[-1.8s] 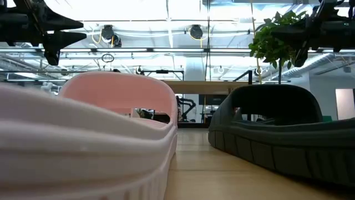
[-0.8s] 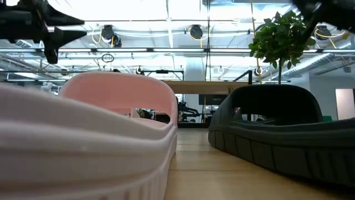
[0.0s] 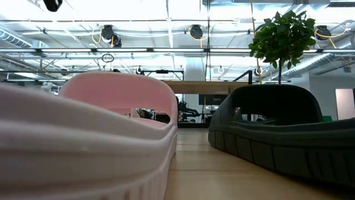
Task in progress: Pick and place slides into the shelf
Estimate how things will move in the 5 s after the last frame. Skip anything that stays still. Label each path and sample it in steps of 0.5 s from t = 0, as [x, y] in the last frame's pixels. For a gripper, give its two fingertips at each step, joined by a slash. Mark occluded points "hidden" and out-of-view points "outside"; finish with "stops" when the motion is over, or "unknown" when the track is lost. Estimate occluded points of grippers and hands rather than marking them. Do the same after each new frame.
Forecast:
pink slide sandal: [105, 116] [105, 116] [105, 116] [105, 116] [105, 116] [105, 117] [111, 113] [118, 71] [134, 43] [151, 46] [145, 66]
robot's left gripper: outside [95, 37]/[98, 27] [106, 72]/[105, 73] [108, 95]/[106, 98] [115, 95]/[113, 99] [114, 114]/[112, 119] [121, 112]/[121, 112] [121, 82]/[121, 82] [152, 4]/[152, 4] [153, 46]/[153, 46] [151, 61]/[151, 61]

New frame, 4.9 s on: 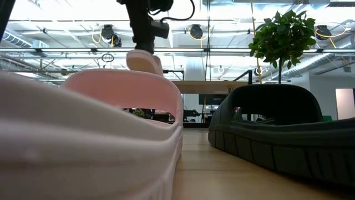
pink slide sandal: [145, 66] [144, 66] [140, 63] [144, 64] [142, 67] [141, 67] [140, 68] [139, 69] [139, 71] stops
robot's left gripper: [150, 61]/[150, 61] [149, 61]/[149, 61] [145, 55]/[145, 55] [146, 62]/[146, 62] [146, 64]/[146, 64] [145, 65]/[145, 65] [144, 66]/[144, 66] [144, 66]/[144, 66] [143, 71]/[143, 71] stops

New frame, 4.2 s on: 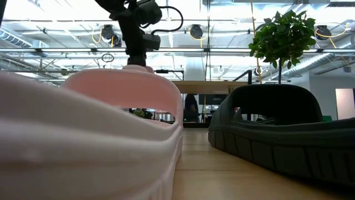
robot's left gripper: [144, 71]/[144, 71] [142, 73]/[142, 73] [142, 72]/[142, 73] [141, 72]/[141, 75] [142, 69]/[142, 74] [136, 57]/[135, 61] [133, 18]/[128, 18] outside [91, 7]/outside [111, 28]/[93, 5] [107, 33]/[97, 10]

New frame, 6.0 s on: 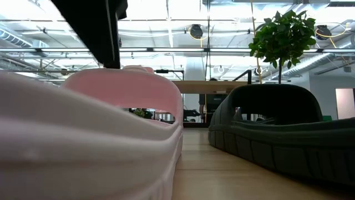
pink slide sandal: [92, 136] [91, 134] [99, 116] [120, 72] [140, 28] [169, 4] [171, 25] [173, 46] [174, 67] [170, 67] [170, 68]
robot's left gripper: [113, 66]/[106, 58] [105, 68]/[96, 61] [112, 91]/[108, 91] [116, 94]/[116, 95] [131, 6]/[131, 6] outside [176, 11]/[176, 11] [173, 52]/[173, 52] [172, 63]/[172, 63] [170, 65]/[170, 65] [168, 67]/[168, 67]

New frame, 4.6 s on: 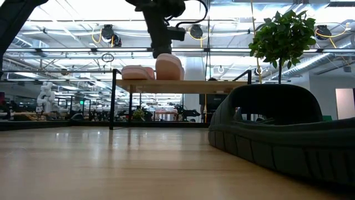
robot's left gripper: [169, 66]/[169, 66] [169, 67]/[169, 67] [167, 68]/[167, 69] [165, 69]/[166, 70] [165, 69]/[165, 71] [165, 69]/[165, 71] [164, 65]/[164, 67] [159, 45]/[160, 46] outside outside outside

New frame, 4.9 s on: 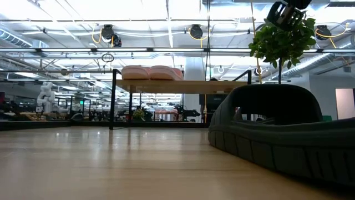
robot's left gripper: outside outside outside [255, 47]/[261, 42] [254, 45]/[260, 40] [210, 57]/[214, 53] [105, 32]/[106, 32] outside stops
robot's right gripper: outside outside [311, 14]/[303, 22] [298, 5]/[292, 13] [298, 5]/[292, 13] [298, 4]/[291, 12] outside [305, 20]/[288, 24] [307, 51]/[284, 54] [320, 49]/[283, 54] [296, 103]/[269, 95]

